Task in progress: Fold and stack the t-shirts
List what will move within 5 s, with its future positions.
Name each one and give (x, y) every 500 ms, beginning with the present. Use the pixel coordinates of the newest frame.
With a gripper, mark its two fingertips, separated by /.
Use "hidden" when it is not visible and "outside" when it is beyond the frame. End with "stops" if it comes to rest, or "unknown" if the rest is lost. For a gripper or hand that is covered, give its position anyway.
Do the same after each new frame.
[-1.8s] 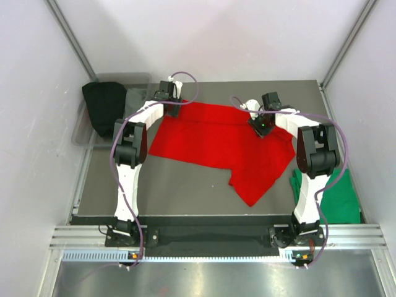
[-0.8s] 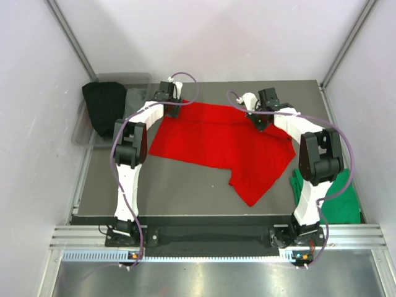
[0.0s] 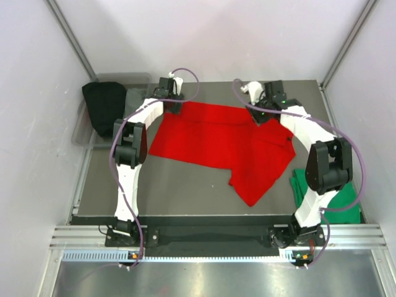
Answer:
red t-shirt: (230, 144) (230, 144) (230, 144) (230, 144) (236, 140) (239, 138) stops
robot's left gripper: (165, 107)/(177, 111) (161, 98)/(177, 98) (166, 105)/(181, 105) (167, 108)/(181, 108) (163, 107)/(178, 107) (163, 92)/(177, 93) (161, 107)/(175, 113) (155, 125)/(169, 132) (153, 125)/(168, 131) (153, 127)/(168, 134) (156, 137)/(169, 144)
robot's right gripper: (255, 121)/(260, 116) (287, 113)/(295, 112) (287, 115)/(296, 114) (290, 115)/(290, 115) (294, 103)/(294, 103) (291, 110)/(301, 110) (300, 118)/(309, 112) (282, 188)/(284, 176) (275, 200)/(274, 189) (271, 198)/(271, 191) (273, 189)/(273, 189)

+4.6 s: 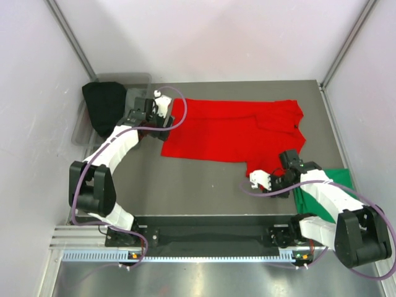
red t-shirt: (239, 137) (239, 137) (239, 137) (239, 137) (239, 137) (239, 137) (239, 136) (239, 131) (240, 125) stops
robot's left gripper: (153, 128)/(168, 135) (156, 143)/(168, 149) (158, 149)/(168, 153) (163, 153)/(164, 153) (164, 154)/(164, 154) (164, 154)/(164, 154) (164, 153)/(164, 153) (163, 138)/(163, 138) (168, 119)/(168, 119) (171, 116)/(171, 116) (167, 112)/(171, 114)
robot's right gripper: (271, 196)/(271, 193) (274, 184)/(274, 183) (273, 192)/(274, 184) (272, 191)/(273, 183) (271, 195)/(273, 185) (269, 194)/(270, 184) (272, 189)/(272, 189) (283, 159)/(283, 158) (288, 127)/(288, 126) (286, 105)/(286, 105) (284, 102)/(287, 100)

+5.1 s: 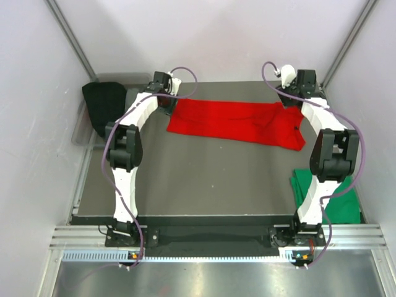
red t-shirt: (239, 123) (239, 123) (239, 123) (239, 123) (239, 123) (239, 123) (239, 123) (233, 131) (229, 139) stops
robot's left gripper: (163, 111)/(171, 115) (175, 115)/(181, 118) (176, 124)/(181, 126) (173, 128)/(178, 131) (165, 119)/(175, 126) (174, 127)/(178, 137) (174, 130)/(176, 138) (168, 154)/(168, 154) (173, 184)/(175, 194) (177, 181)/(180, 190) (181, 179)/(184, 188)
robot's right gripper: (283, 101)/(291, 97) (277, 113)/(281, 110) (271, 127)/(275, 125) (258, 104)/(261, 102) (266, 110)/(273, 106) (268, 141)/(276, 136) (269, 139)/(277, 133) (276, 133)/(285, 129) (274, 121)/(284, 118) (273, 123)/(283, 121) (274, 122)/(282, 120)

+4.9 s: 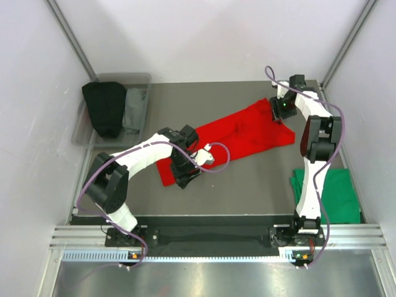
red t-shirt: (229, 140) (228, 139) (226, 134) (224, 131) (224, 131) (224, 139) (223, 147) (223, 150) (225, 151) (228, 152) (230, 149)
robot's left gripper: (180, 179)/(184, 188) (181, 178)/(185, 187) (177, 179)/(181, 189) (175, 176)/(180, 186) (180, 183)/(183, 190) (196, 197)/(196, 197) (206, 213)/(206, 213) (210, 214)/(210, 214) (213, 215)/(213, 215) (219, 214)/(219, 214) (234, 210)/(234, 210)
robot's right gripper: (273, 121)/(282, 119) (277, 120)/(278, 120) (263, 100)/(264, 99) (264, 91)/(275, 84) (279, 90)/(293, 83) (284, 110)/(298, 104) (271, 122)/(285, 117) (266, 118)/(276, 116) (267, 114)/(272, 113) (268, 110)/(268, 110) (264, 101)/(264, 101)

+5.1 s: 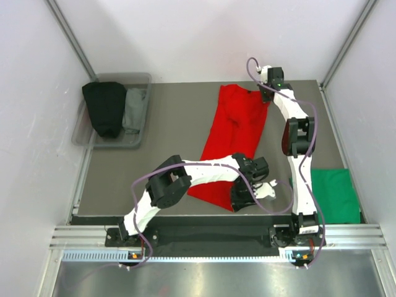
robot's left gripper: (236, 206)/(236, 212) (245, 162)/(249, 180) (184, 154)/(195, 158) (183, 181)/(191, 180) (192, 157)/(196, 157) (190, 160)/(194, 161) stops
robot's right gripper: (264, 99)/(264, 99) (269, 94)/(281, 92) (255, 157)/(262, 159) (246, 187)/(253, 192) (240, 121)/(242, 121) (238, 109)/(238, 109) (226, 117)/(227, 117) (222, 120)/(222, 119) (238, 110)/(239, 110) (237, 116)/(238, 116) (229, 124)/(230, 124)

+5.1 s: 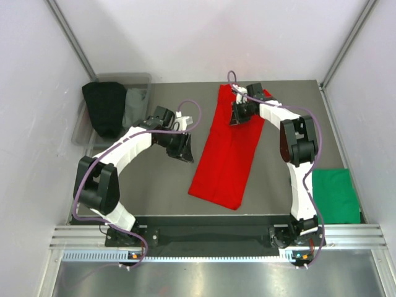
red t-shirt: (231, 147) (231, 147) (231, 147) (231, 147) (231, 147) (231, 147) (231, 147) (231, 147) (231, 146) (234, 137) (237, 129)
robot's left gripper: (189, 161)/(193, 162) (178, 151)/(191, 155) (179, 169)/(189, 170) (182, 187)/(190, 185) (190, 191)/(196, 190) (193, 192)/(193, 192) (193, 192)/(193, 192) (193, 192)/(193, 192) (193, 191)/(193, 191) (202, 157)/(202, 157) (210, 143)/(210, 143)
robot's right gripper: (229, 125)/(230, 125) (239, 113)/(247, 111) (244, 184)/(251, 187) (243, 194)/(248, 198) (242, 201)/(247, 204) (239, 204)/(244, 207) (236, 202)/(239, 205) (234, 204)/(237, 206) (235, 201)/(235, 201) (247, 175)/(247, 175) (255, 158)/(255, 158)

